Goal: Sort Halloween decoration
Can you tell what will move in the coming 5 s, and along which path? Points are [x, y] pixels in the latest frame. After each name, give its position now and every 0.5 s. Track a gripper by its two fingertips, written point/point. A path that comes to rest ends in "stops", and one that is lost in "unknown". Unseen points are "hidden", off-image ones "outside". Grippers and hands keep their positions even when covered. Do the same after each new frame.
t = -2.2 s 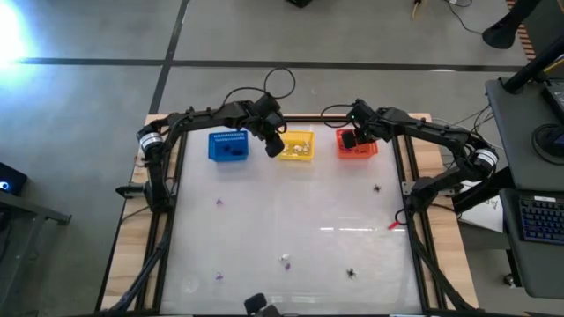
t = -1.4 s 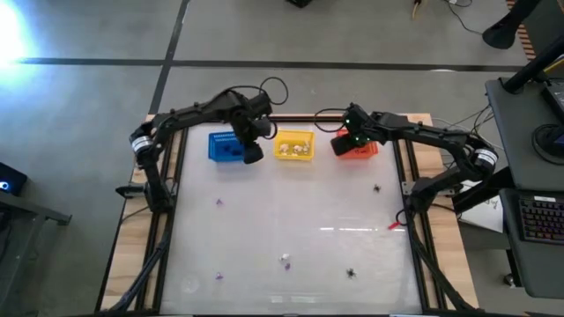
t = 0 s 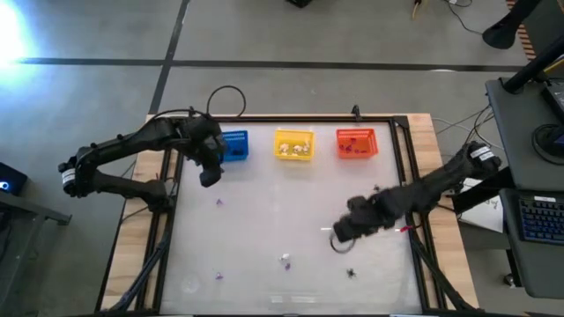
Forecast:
robot's right gripper: [353, 234]/[357, 232] [351, 263]/[357, 261] [343, 279]/[350, 276] [350, 281]/[355, 279] [353, 281]/[353, 281] [358, 277]/[359, 276] [355, 279]/[359, 277] [354, 283]/[360, 279] [360, 279]/[362, 278] [351, 275]/[351, 275] [317, 240]/[317, 240]

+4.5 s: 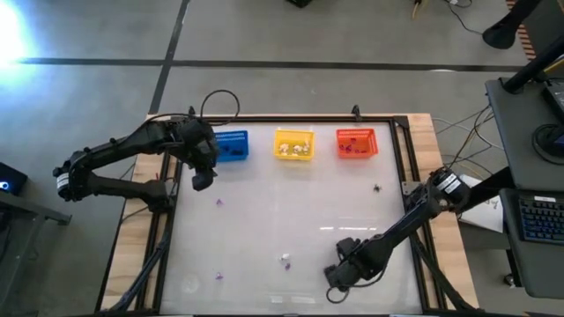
robot's left gripper: [215, 168]/[217, 175] [216, 165]/[218, 173] [216, 157]/[218, 166] [219, 145]/[222, 153] [217, 137]/[221, 145] [216, 138]/[220, 146] [215, 139]/[219, 146] [215, 139]/[219, 147] [212, 142]/[216, 149] [212, 142]/[216, 150] [207, 157]/[210, 165]
robot's right gripper: [351, 275]/[351, 275] [317, 240]/[317, 240] [286, 199]/[286, 199] [271, 158]/[271, 158] [258, 139]/[259, 139] [242, 142]/[242, 142] [238, 145]/[239, 144] [238, 144]/[240, 141] [236, 141]/[239, 137] [238, 143]/[240, 140] [266, 145]/[268, 140]

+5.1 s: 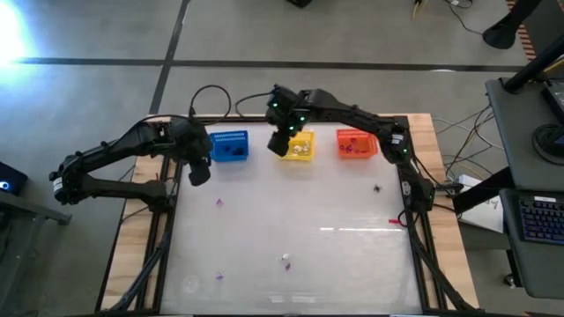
robot's right gripper: [272, 144]/[274, 139] [282, 168]/[284, 161] [278, 206]/[279, 197] [282, 241]/[282, 233] [286, 258]/[285, 250] [286, 259]/[286, 253] [293, 250]/[293, 249] [289, 225]/[289, 225] [287, 199]/[287, 199] [288, 173]/[288, 173] [294, 150]/[294, 149]

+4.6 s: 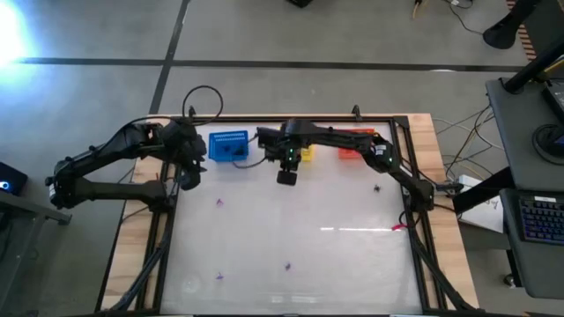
robot's left gripper: [204, 162]/[205, 170] [204, 162]/[206, 169] [204, 162]/[207, 170] [204, 165]/[206, 172] [207, 178]/[209, 185] [207, 178]/[209, 185] [207, 179]/[210, 185] [209, 187]/[212, 193] [210, 198]/[214, 203] [213, 197]/[217, 202] [215, 199]/[219, 204]
robot's right gripper: [289, 169]/[289, 168] [296, 147]/[296, 146] [298, 141]/[299, 137] [306, 146]/[308, 141] [303, 149]/[306, 144] [305, 148]/[309, 142] [304, 162]/[308, 156] [302, 174]/[306, 169] stops

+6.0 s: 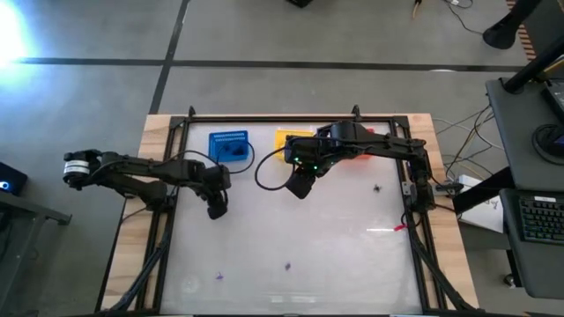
robot's left gripper: [222, 202]/[222, 202] [237, 199]/[237, 199] [244, 192]/[244, 192] [246, 195]/[246, 195] [248, 194]/[248, 194] [250, 193]/[250, 193] [250, 192]/[250, 192] [250, 192]/[250, 192] [250, 185]/[249, 190] [252, 186]/[252, 187] [250, 190]/[250, 190]
robot's right gripper: [302, 178]/[306, 172] [300, 189]/[303, 182] [266, 200]/[267, 192] [257, 193]/[259, 187] [252, 193]/[253, 188] [251, 193]/[253, 188] [252, 187]/[252, 187] stops

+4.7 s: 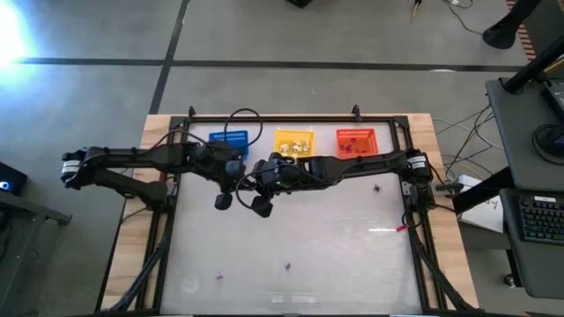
purple Halloween ring: [252, 188] [250, 188] [249, 185] [249, 183] [251, 182] [252, 182] [252, 183] [249, 204] [248, 217] [248, 217] hidden
robot's left gripper: [253, 187]/[253, 188] [249, 189]/[249, 190] [247, 185]/[247, 185] [248, 181]/[248, 181] [251, 183]/[251, 183] [252, 183]/[252, 183] [251, 185]/[251, 185] [251, 186]/[251, 186] [236, 180]/[236, 180] [225, 167]/[225, 170] [222, 165]/[223, 168]
robot's right gripper: [250, 185]/[251, 185] [250, 187]/[251, 184] [252, 188]/[253, 180] [250, 187]/[252, 179] [251, 183]/[253, 175] [255, 179]/[256, 176] [252, 175]/[252, 175] [253, 176]/[253, 175] [260, 183]/[262, 179] [253, 199]/[256, 195] [246, 215]/[249, 211]

